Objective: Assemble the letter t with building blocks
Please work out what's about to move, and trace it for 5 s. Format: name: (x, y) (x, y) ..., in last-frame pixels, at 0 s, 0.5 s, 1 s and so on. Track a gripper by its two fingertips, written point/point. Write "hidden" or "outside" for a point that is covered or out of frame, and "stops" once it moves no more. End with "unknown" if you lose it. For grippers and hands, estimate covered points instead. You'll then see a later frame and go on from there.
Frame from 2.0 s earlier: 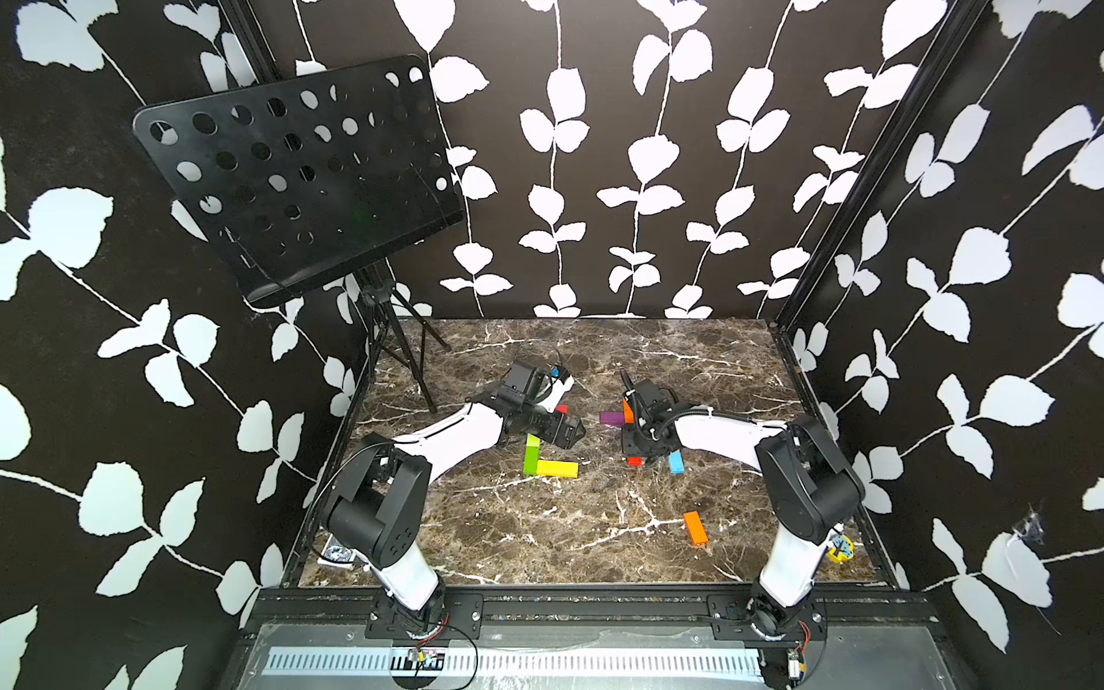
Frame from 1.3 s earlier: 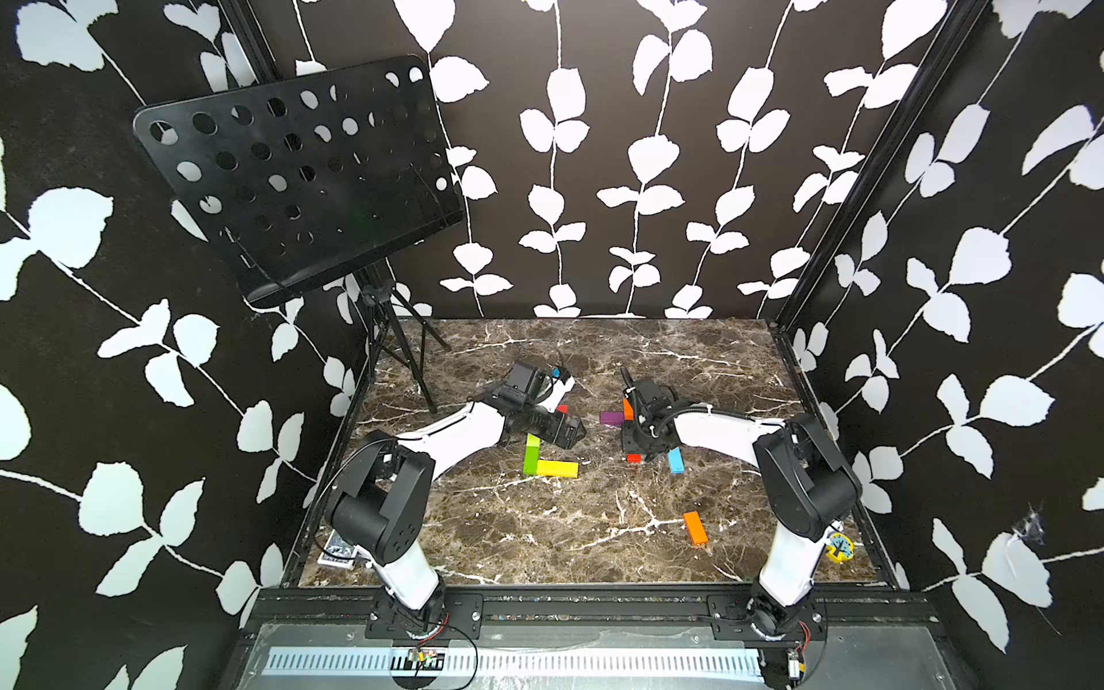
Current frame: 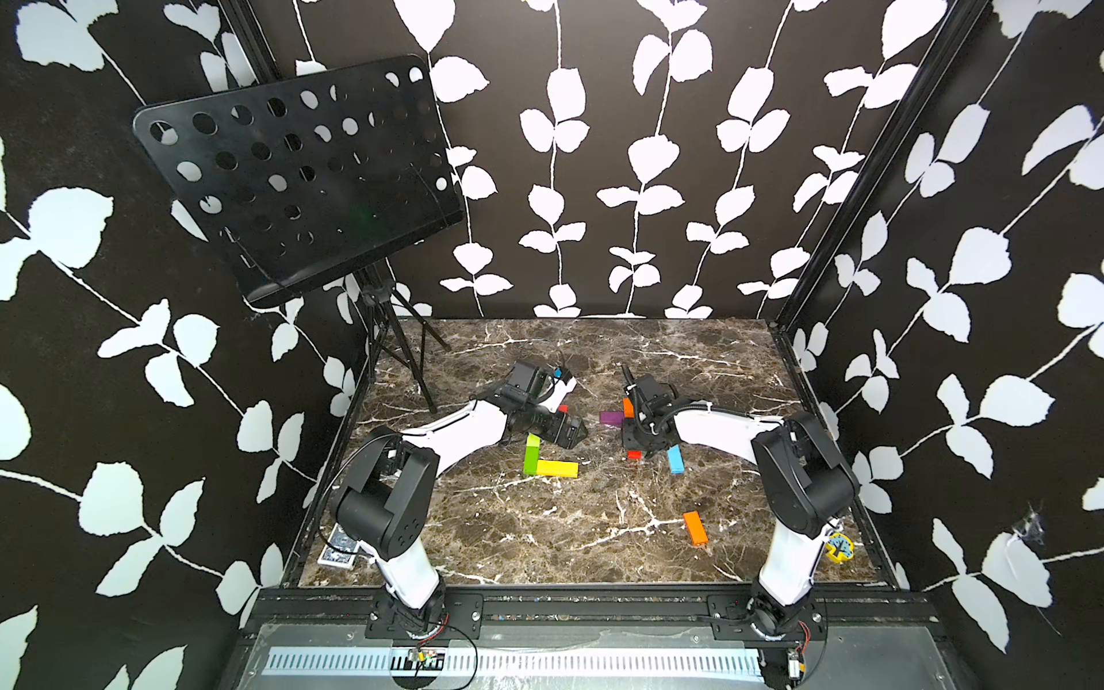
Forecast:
robot's left gripper: (554, 421)/(585, 434) (554, 421)/(585, 433) (555, 421)/(586, 434) (557, 418)/(587, 431) (555, 406)/(583, 425) (561, 431)/(584, 456) stops
robot's right gripper: (626, 441)/(637, 442) (623, 438)/(636, 440) (621, 437)/(638, 439) (617, 441)/(653, 442) (621, 457)/(648, 437) (633, 469)/(645, 444) stops

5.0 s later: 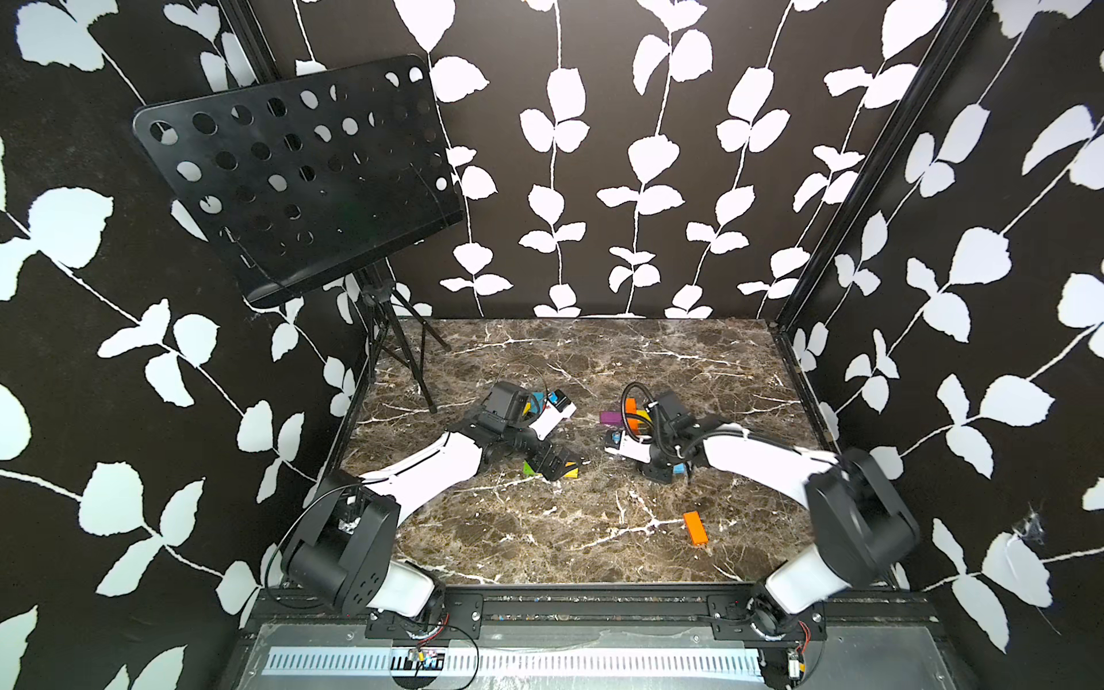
orange block: (695, 528) (695, 528) (695, 528) (695, 529) (696, 530) (697, 530) hidden hidden hidden hidden (640, 477)
robot's left gripper: (557, 436)/(580, 462) (568, 430)/(593, 454) (587, 455)/(611, 483) (588, 455)/(611, 483) (588, 453)/(611, 482) (590, 454)/(612, 483) (591, 457)/(613, 486) (586, 452)/(608, 482) (565, 432)/(591, 455) (566, 441)/(590, 466) (565, 447)/(582, 483)
robot's right gripper: (633, 473)/(636, 458) (657, 462)/(674, 452) (678, 508)/(699, 505) (682, 521)/(701, 520) (683, 524)/(703, 522) (686, 532)/(705, 529) (679, 530)/(692, 529) (667, 513)/(678, 512) (644, 487)/(655, 485) (631, 477)/(642, 476) (630, 477)/(640, 476)

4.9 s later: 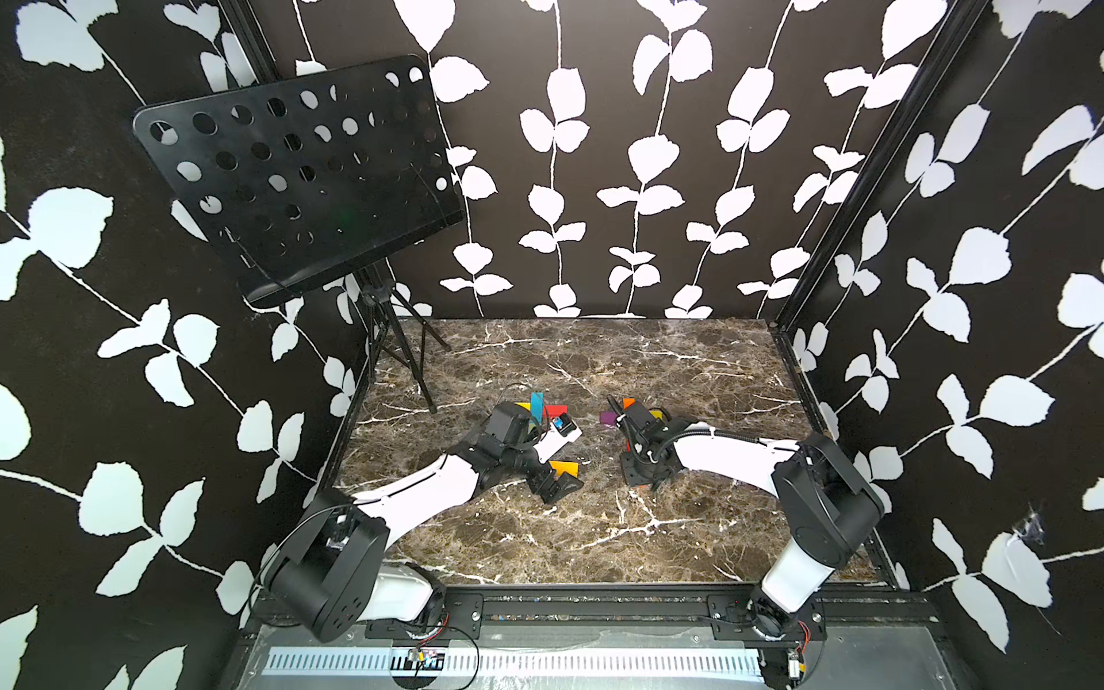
robot's right gripper: (630, 477)/(640, 476) (630, 477)/(640, 476) (628, 472)/(638, 471) (626, 473)/(640, 472) (626, 470)/(642, 469) (625, 466)/(641, 465) (625, 464)/(639, 463) (618, 463)/(640, 461) (612, 459)/(650, 454) (625, 494)/(653, 472) (639, 495)/(643, 486)

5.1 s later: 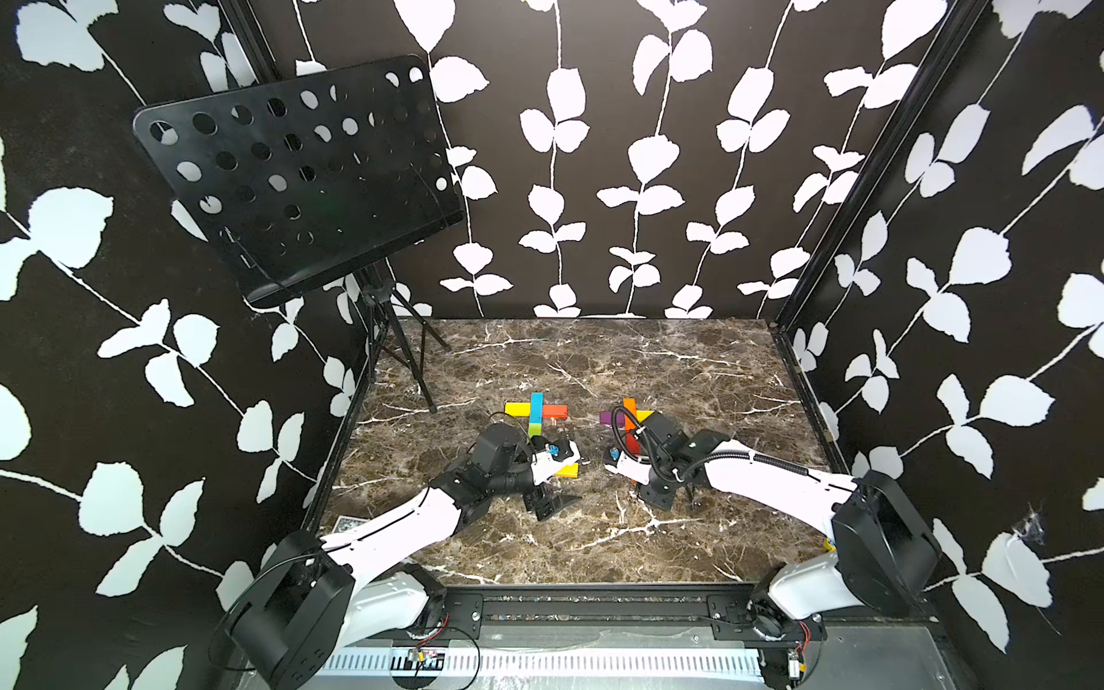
robot's left gripper: (565, 455)/(580, 497) (564, 453)/(579, 496) (563, 454)/(578, 496) (562, 455)/(578, 498) (562, 457)/(577, 499) (562, 458)/(577, 500) (567, 457)/(581, 497) (612, 455)/(615, 461) (613, 464)/(613, 464) (620, 460)/(620, 460) (622, 461)/(622, 461)
robot's right gripper: (639, 496)/(643, 487) (635, 501)/(637, 492) (633, 503)/(636, 492) (632, 503)/(635, 490) (631, 502)/(635, 488) (631, 501)/(634, 486) (634, 483)/(643, 466) (655, 481)/(665, 472) (651, 475)/(663, 469) stops

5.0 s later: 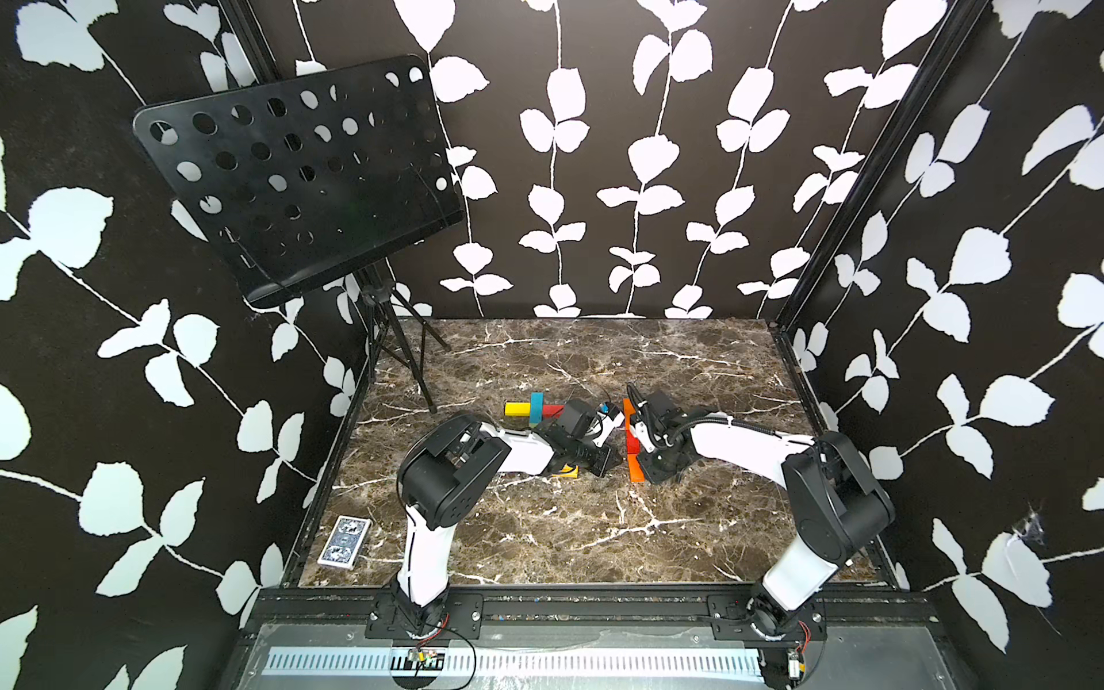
robot's left gripper: (622, 461)/(622, 461) (624, 461)/(624, 461) (621, 459)/(622, 460) (607, 430)/(629, 445) (597, 435)/(624, 462) (593, 433)/(619, 462) (592, 433)/(618, 462) (590, 436)/(616, 466) (588, 441)/(613, 470) stops
robot's right gripper: (645, 477)/(656, 473) (644, 476)/(654, 472) (649, 466)/(661, 460) (666, 449)/(689, 443) (667, 456)/(704, 449) (666, 450)/(704, 448) (670, 450)/(694, 448) (662, 455)/(683, 453) (667, 452)/(675, 451) (675, 451)/(682, 446) (667, 464)/(672, 456)

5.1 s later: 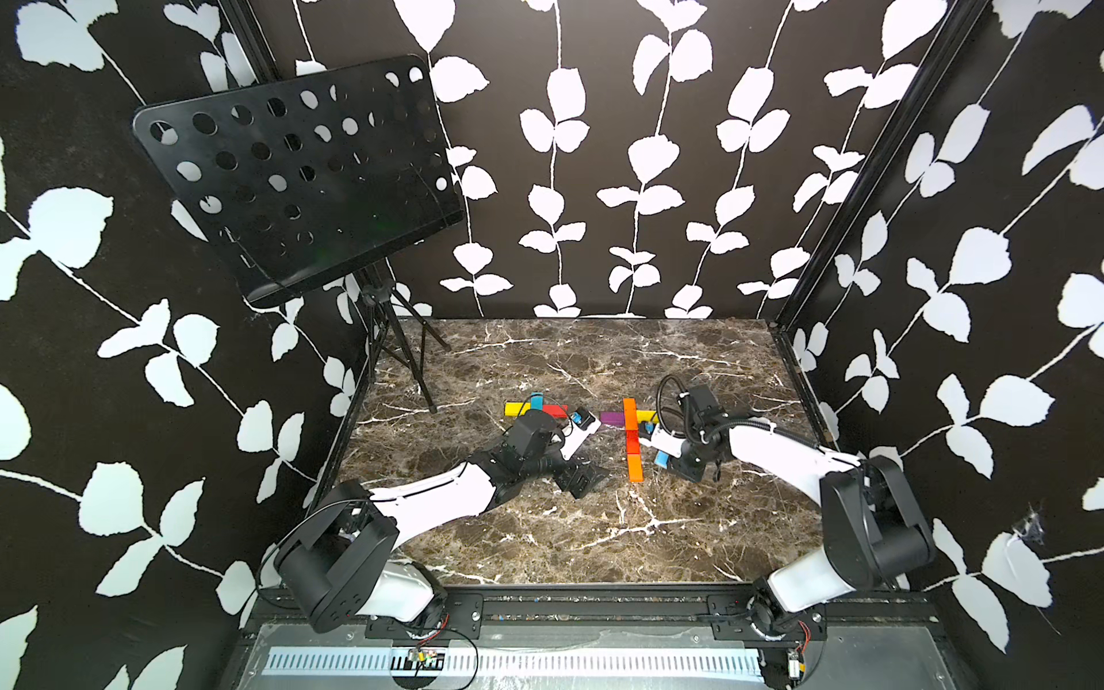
robot's left gripper: (581, 441)/(607, 472) (578, 441)/(603, 472) (575, 441)/(601, 471) (575, 442)/(601, 472) (576, 443)/(601, 473) (577, 445)/(602, 475) (593, 452)/(613, 472) (611, 466)/(620, 474) (613, 471)/(621, 477) stops
robot's right gripper: (668, 470)/(671, 462) (662, 480)/(661, 470) (661, 480)/(659, 471) (660, 481)/(657, 471) (659, 480)/(657, 471) (659, 493)/(653, 453) (656, 456)/(683, 427) (689, 457)/(703, 450) (686, 462)/(696, 458) (684, 467)/(694, 463) (683, 473)/(693, 469)

